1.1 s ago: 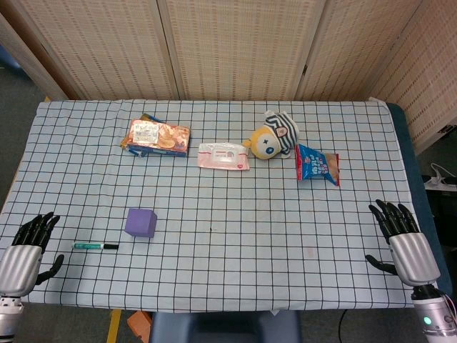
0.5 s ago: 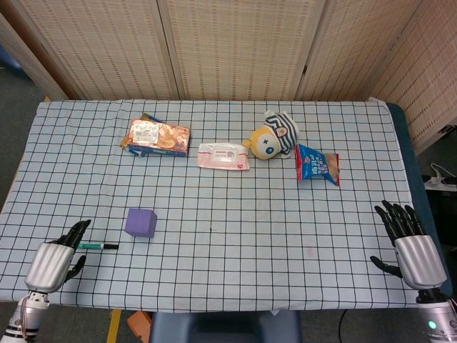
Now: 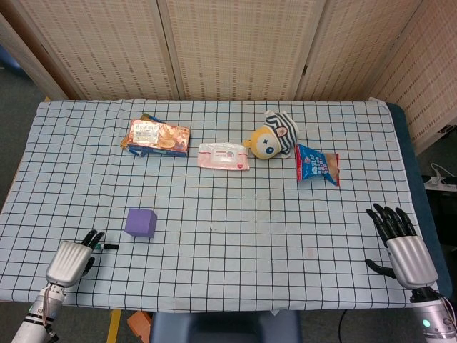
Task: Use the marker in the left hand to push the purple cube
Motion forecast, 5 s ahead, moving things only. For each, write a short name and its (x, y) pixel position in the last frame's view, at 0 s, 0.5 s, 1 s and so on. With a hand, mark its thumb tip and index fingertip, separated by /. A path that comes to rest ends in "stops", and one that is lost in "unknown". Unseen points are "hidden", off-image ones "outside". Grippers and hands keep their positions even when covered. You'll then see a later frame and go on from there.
green marker with black cap: (96, 247) (96, 247) (95, 247) (93, 243) (90, 228) (94, 219) (115, 219) (140, 222) (164, 223) (183, 219) (195, 210)
purple cube: (141, 223) (141, 223) (141, 223) (141, 223) (141, 223) (141, 223) (151, 224) (174, 226) (197, 227) (214, 222) (227, 214)
left robot hand: (94, 259)/(103, 233) (92, 254)/(99, 236) (90, 252)/(96, 237) (88, 246)/(92, 233) (84, 231)/(87, 218) (88, 222)/(92, 208) (109, 223)/(115, 209) (134, 224)/(141, 212) (159, 225)/(167, 214) (178, 221)/(186, 209) (192, 213)/(199, 201)
right robot hand: (366, 260)/(368, 209) (363, 263)/(362, 213) (361, 266)/(359, 215) (360, 267)/(358, 216) (360, 267)/(357, 216) (358, 267)/(356, 216) (359, 267)/(357, 216) (361, 269)/(359, 217) (363, 270)/(361, 218) (367, 270)/(367, 217) (372, 268)/(374, 214)

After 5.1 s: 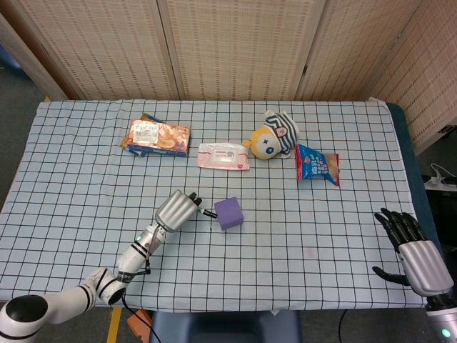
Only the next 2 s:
green marker with black cap: (197, 209) (208, 202) (186, 206) (137, 216) (118, 215)
purple cube: (228, 213) (240, 210) (236, 211) stops
left robot hand: (193, 212)/(201, 200) (204, 205)/(211, 193) (181, 209)/(189, 196) (130, 220)/(137, 205) (111, 222)/(117, 207)
right robot hand: (373, 268)/(375, 214) (373, 266)/(376, 212) (373, 267)/(375, 214) (368, 270)/(368, 217) (366, 271)/(365, 218)

